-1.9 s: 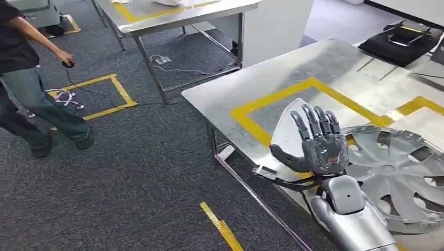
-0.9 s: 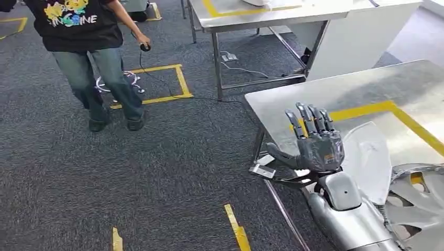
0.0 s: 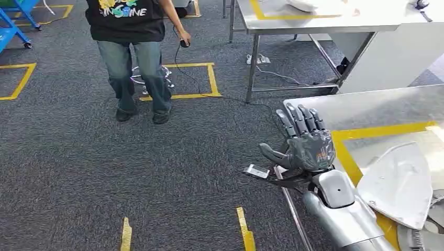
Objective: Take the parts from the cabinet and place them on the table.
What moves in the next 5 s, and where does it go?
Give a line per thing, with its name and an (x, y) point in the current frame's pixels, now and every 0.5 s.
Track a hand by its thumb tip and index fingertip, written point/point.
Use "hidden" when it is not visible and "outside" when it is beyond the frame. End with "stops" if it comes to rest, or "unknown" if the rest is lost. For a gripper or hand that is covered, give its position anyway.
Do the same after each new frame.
human hand on the right: (185, 43)/(189, 45) (185, 43)/(188, 46) (185, 43)/(188, 46) (185, 43)/(188, 46) (212, 46)/(215, 49) (243, 43)/(246, 46) (249, 42)/(252, 46) (248, 43)/(251, 46) (248, 43)/(251, 46) (263, 47)/(266, 51) (258, 50)/(261, 53)

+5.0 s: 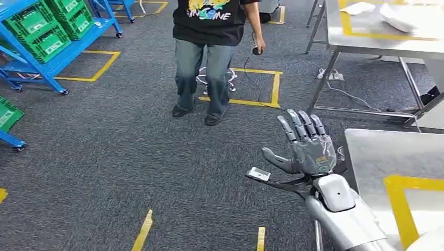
right robot hand: (264, 149)/(280, 116) (265, 150)/(281, 118) (267, 150)/(284, 118) (272, 146)/(291, 115) (274, 146)/(294, 115) (276, 147)/(294, 117) (276, 146)/(294, 116) (276, 146)/(294, 116) (276, 147)/(294, 117) (281, 150)/(301, 120) (293, 155)/(313, 125)
human hand on the right: (258, 50)/(261, 53) (264, 54)/(267, 58) (271, 58)/(273, 62) (277, 61)/(280, 64) (280, 63)/(282, 67) (297, 66)/(300, 70) (333, 75)/(336, 79) (365, 85)/(367, 89) (382, 93)/(384, 97) (394, 101)/(397, 105) (402, 106)/(405, 109)

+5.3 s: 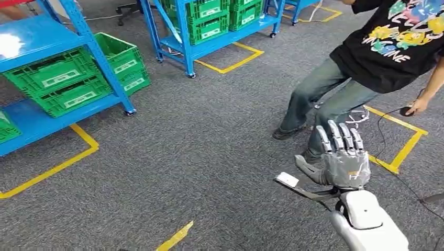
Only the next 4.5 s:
right robot hand: (298, 157)/(319, 127) (300, 160)/(321, 129) (302, 160)/(323, 129) (300, 153)/(322, 123) (295, 150)/(318, 120) (291, 150)/(313, 121) (290, 153)/(312, 123) (294, 156)/(315, 127) (300, 162)/(320, 134) (302, 168)/(322, 140)
human hand on the right: (408, 111)/(411, 114) (422, 110)/(425, 113) outside outside outside outside outside outside outside outside

